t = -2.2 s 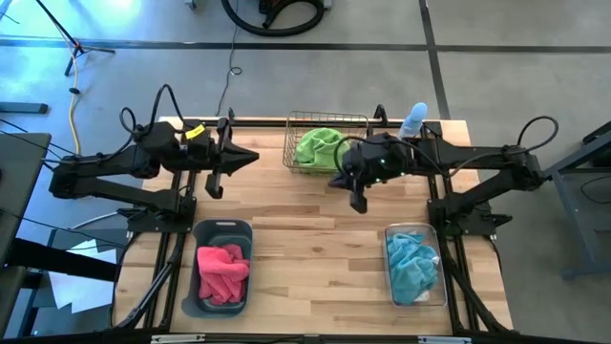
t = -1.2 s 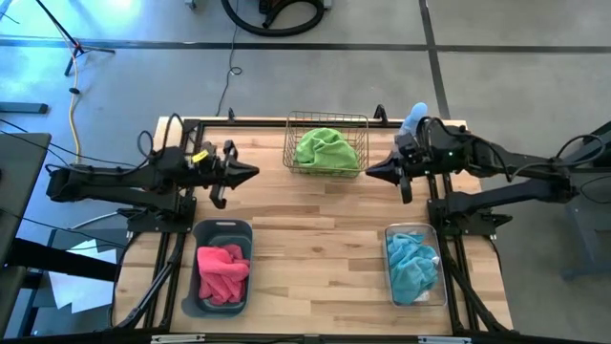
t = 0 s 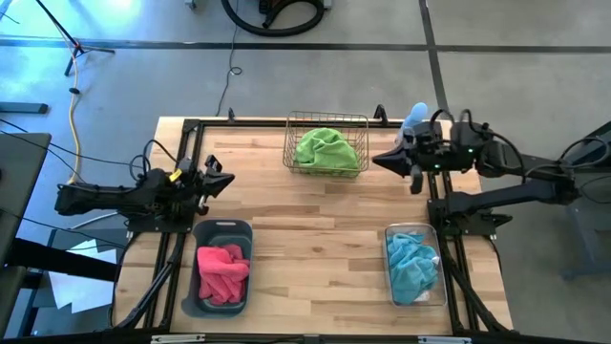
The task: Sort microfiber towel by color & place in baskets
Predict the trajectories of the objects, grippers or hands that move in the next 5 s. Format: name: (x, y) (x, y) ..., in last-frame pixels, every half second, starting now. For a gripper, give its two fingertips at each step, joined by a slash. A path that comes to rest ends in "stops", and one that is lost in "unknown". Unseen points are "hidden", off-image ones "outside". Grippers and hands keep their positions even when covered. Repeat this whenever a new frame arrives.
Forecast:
robot's left gripper: (235, 178)/(235, 178) (235, 178)/(235, 178) (236, 181)/(236, 181) (237, 181)/(237, 181) (237, 182)/(237, 182) (237, 182)/(237, 182) (237, 181)/(237, 181) (237, 181)/(237, 181) (234, 185)/(234, 185) (242, 189)/(242, 189) (242, 187)/(242, 187)
robot's right gripper: (372, 160)/(372, 160) (388, 167)/(388, 167) (394, 187)/(394, 187) (398, 187)/(398, 187) (391, 192)/(391, 192) (380, 194)/(380, 194) stops

